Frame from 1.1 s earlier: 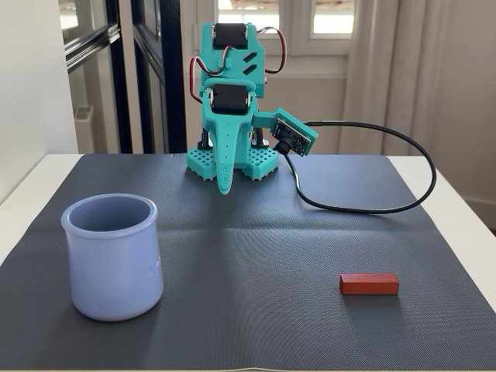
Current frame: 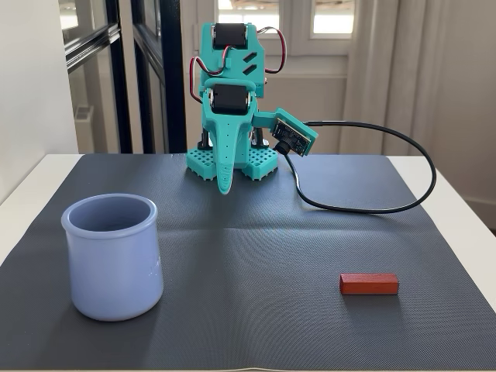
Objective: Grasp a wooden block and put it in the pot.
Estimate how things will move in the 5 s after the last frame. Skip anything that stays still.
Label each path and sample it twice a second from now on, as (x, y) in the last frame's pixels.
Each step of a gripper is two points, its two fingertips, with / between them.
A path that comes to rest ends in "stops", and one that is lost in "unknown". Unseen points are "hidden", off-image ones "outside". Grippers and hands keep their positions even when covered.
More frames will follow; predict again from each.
red wooden block: (369, 284) (369, 284) (369, 284) (369, 284) (369, 284) (369, 284) (368, 283) (367, 280) (352, 267) (293, 226) (234, 184)
gripper: (224, 192)/(224, 192) (229, 181)/(229, 180) (295, 186)/(295, 186) (360, 242)/(360, 243) (374, 278)/(374, 278) (359, 257)/(359, 263) (383, 270)/(383, 276) (389, 279)/(389, 286) (384, 276)/(383, 279) (380, 247)/(379, 249) (269, 184)/(262, 183)

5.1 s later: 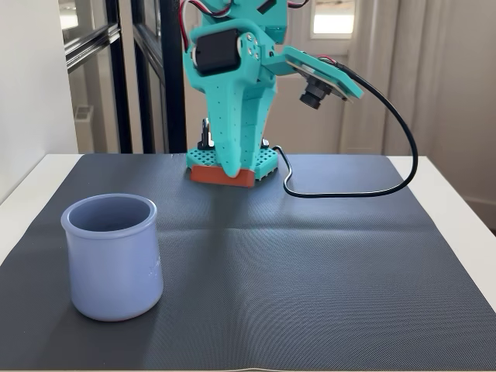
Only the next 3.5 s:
red wooden block: (222, 176) (134, 165) (109, 163) hidden hidden hidden hidden hidden
gripper: (238, 176)/(231, 174) (137, 168)/(127, 165) (126, 168)/(112, 163) (146, 166)/(145, 166) (205, 131)/(205, 130) (214, 182)/(214, 182) (220, 194)/(220, 193) (224, 194)/(224, 194)

